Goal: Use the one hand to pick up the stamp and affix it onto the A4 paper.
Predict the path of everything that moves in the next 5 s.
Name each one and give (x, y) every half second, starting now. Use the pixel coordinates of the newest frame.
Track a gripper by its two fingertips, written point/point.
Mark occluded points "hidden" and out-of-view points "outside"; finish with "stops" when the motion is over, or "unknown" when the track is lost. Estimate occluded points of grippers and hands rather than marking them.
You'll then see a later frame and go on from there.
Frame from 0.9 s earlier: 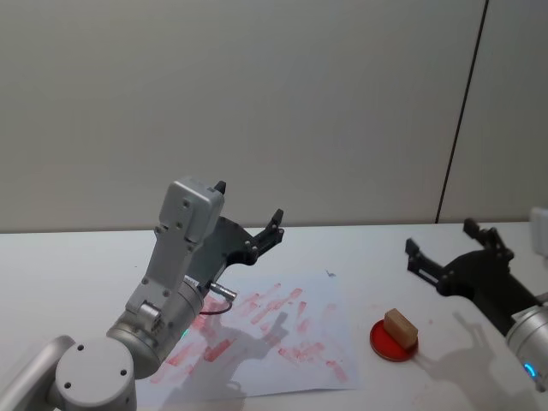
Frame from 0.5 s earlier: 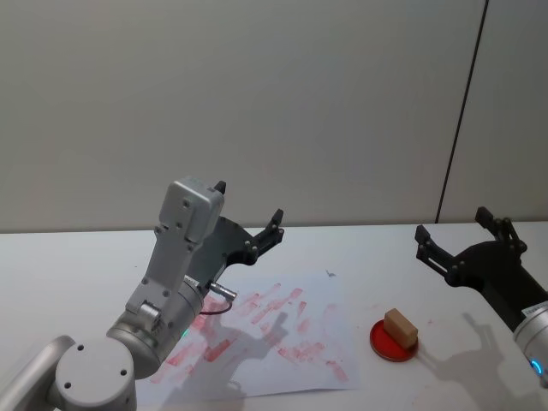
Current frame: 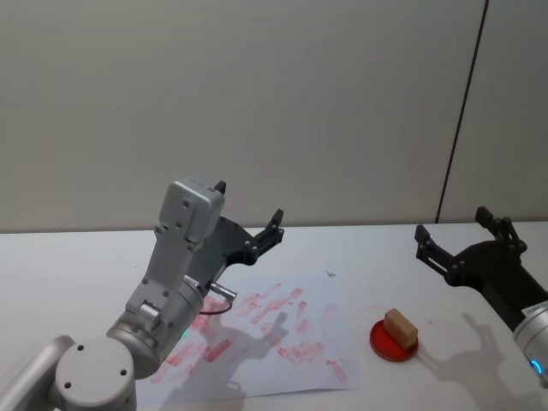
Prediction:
wooden block stamp: (400, 330) (400, 330) (400, 330) (400, 330) (400, 330) (399, 329) (380, 326) (350, 322) (320, 317) (304, 325) (301, 318)
robot's right gripper: (422, 234)/(479, 216) (432, 251)/(486, 234) (434, 302)/(484, 281) (404, 332)/(448, 308) (383, 340)/(423, 316) (384, 336)/(406, 323) (389, 334)/(399, 328) (362, 309)/(372, 303) (309, 304)/(318, 298) (297, 339)/(306, 332) (292, 338)/(300, 331)

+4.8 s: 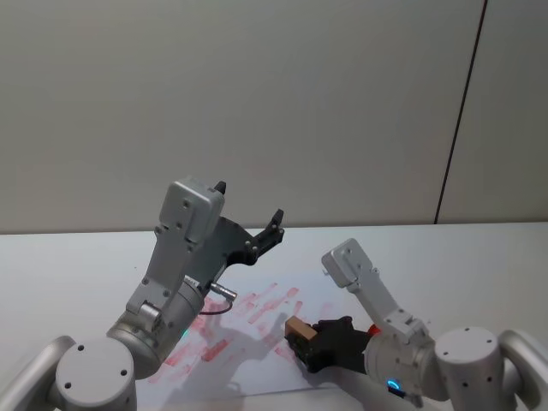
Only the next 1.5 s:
wooden block stamp: (301, 336) (302, 292) (337, 276) (379, 297)
robot's right gripper: (294, 342)/(303, 335) (287, 309)/(296, 302) (328, 268)/(337, 262) (378, 306)/(387, 300)

